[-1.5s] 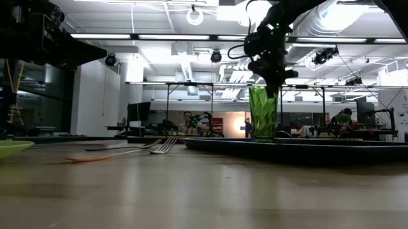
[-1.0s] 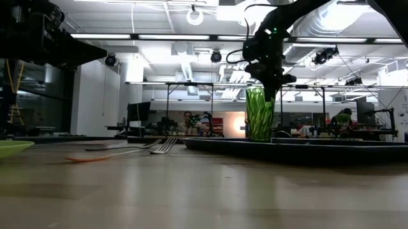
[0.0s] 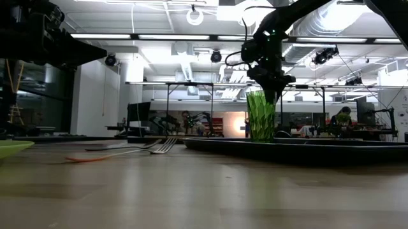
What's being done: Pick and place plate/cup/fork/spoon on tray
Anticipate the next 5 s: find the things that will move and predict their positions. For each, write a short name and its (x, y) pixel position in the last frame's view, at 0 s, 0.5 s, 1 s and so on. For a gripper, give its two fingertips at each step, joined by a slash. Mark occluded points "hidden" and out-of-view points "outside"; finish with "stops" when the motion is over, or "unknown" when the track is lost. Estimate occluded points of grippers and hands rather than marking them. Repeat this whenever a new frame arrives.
lime green plate: (9, 148) (9, 148) (9, 148) (9, 148) (9, 148) (9, 148) (9, 148) (9, 148) (11, 142) (22, 111) (232, 58)
robot's left gripper: (107, 54)/(107, 53) (107, 54)/(107, 53) (107, 54)/(107, 53) (107, 54)/(107, 53) (107, 43)/(107, 43) (118, 42)/(110, 28) (73, 114)/(48, 97) (39, 156)/(0, 143) (18, 161)/outside (43, 100)/(42, 99) (189, 32)/(189, 32)
robot's right gripper: (269, 103)/(274, 103) (266, 89)/(274, 91) (263, 40)/(267, 48) (295, 21)/(291, 39) (300, 8)/(288, 29) (291, 25)/(282, 45) (291, 26)/(282, 45) (292, 32)/(283, 51) (291, 35)/(283, 53) (291, 36)/(283, 53) (291, 30)/(282, 49)

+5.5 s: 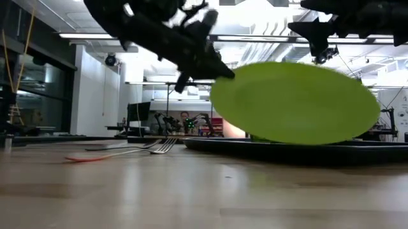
lime green plate: (295, 103) (295, 130) (294, 137) (295, 142) (295, 142) (297, 142) (304, 140) (309, 142) stops
robot's left gripper: (234, 77)/(234, 77) (234, 119)/(236, 118) (235, 111)/(244, 105) (229, 63)/(234, 52) (189, 23)/(189, 22) (184, 22)/(184, 22) (183, 18)/(183, 18) (183, 18)/(183, 18) (183, 20)/(183, 20) stops
robot's right gripper: (302, 5)/(289, 25) (302, 14)/(290, 33) (299, 15)/(289, 34) (286, 53)/(281, 67) (243, 96)/(243, 96) (211, 133)/(211, 133) (228, 144)/(228, 144) (239, 135)/(239, 135) (274, 113)/(274, 113) (305, 101)/(305, 101) (308, 142)/(308, 142)

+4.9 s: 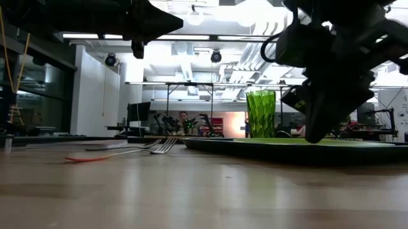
lime green plate: (312, 143) (304, 143) (296, 142) (296, 142) (298, 142) (308, 142) (310, 142) (310, 142) (310, 142) (309, 142) (304, 142)
robot's right gripper: (308, 140)/(308, 140) (319, 153)/(319, 153) (271, 91)/(271, 91) (213, 121)/(213, 121) (219, 137)/(219, 137) (233, 139)/(233, 139) (225, 121)/(225, 121) (269, 110)/(269, 110) (318, 138)/(318, 138) (330, 148)/(330, 148) (333, 151)/(333, 151)

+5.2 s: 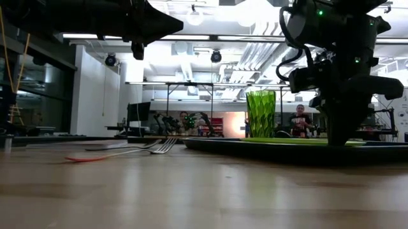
lime green plate: (303, 142) (299, 142) (295, 142) stops
metal spoon: (125, 147) (125, 147) (125, 147) (125, 147) (125, 147) (125, 147) (120, 146) (123, 134) (172, 85) (208, 60) (224, 73)
robot's left gripper: (183, 25)/(183, 25) (183, 25)/(183, 25) (183, 29)/(183, 28) (186, 41)/(187, 38) (151, 99)/(159, 96) (132, 137)/(141, 136) (130, 151)/(137, 153) (135, 131)/(135, 131) (169, 74)/(169, 74) (226, 60)/(226, 60) (241, 64)/(241, 64)
robot's right gripper: (331, 150)/(331, 150) (320, 149)/(320, 149) (315, 126)/(315, 126) (310, 45)/(310, 45) (299, 39)/(299, 39) (299, 39)/(299, 40) (299, 40)/(299, 40) (299, 40)/(299, 40) (294, 31)/(294, 31) (273, 34)/(273, 44) (256, 38)/(260, 56)

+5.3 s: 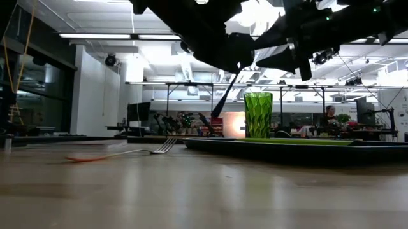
metal spoon: (233, 81) (244, 79) (262, 84) (290, 43) hidden hidden hidden hidden hidden hidden hidden
robot's left gripper: (237, 70)/(238, 70) (247, 68)/(247, 68) (238, 64)/(238, 64) (218, 29)/(222, 24) outside outside outside outside outside outside (255, 37)/(255, 37)
robot's right gripper: (249, 48)/(256, 63) (248, 49)/(254, 63) (257, 55)/(257, 56) (287, 17)/(287, 17) outside outside outside outside outside outside outside/(291, 3)

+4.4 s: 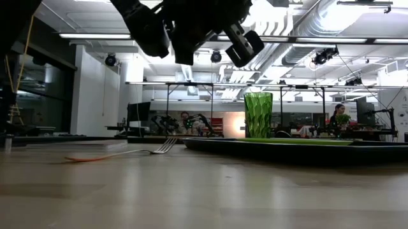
metal spoon: hidden hidden (232, 114) (193, 151) (173, 156) (174, 157) (176, 157) (184, 118) (194, 70) (203, 21) (213, 13)
robot's left gripper: outside (259, 29)/(259, 29) (236, 55)/(236, 55) (228, 68)/(228, 68) (210, 92)/(210, 89) (199, 74)/(207, 60) (185, 159)/(198, 155) (180, 165)/(181, 165) (178, 90)/(178, 90) (203, 9)/(203, 9) (224, 16)/(224, 16)
robot's right gripper: outside outside (301, 8)/(292, 25) (299, 4)/(290, 22) (299, 5)/(290, 22) (300, 8)/(291, 25) (300, 7)/(291, 25) (297, 13)/(289, 29) (295, 11)/(287, 28) outside/(248, 16) (214, 30)/(222, 44)

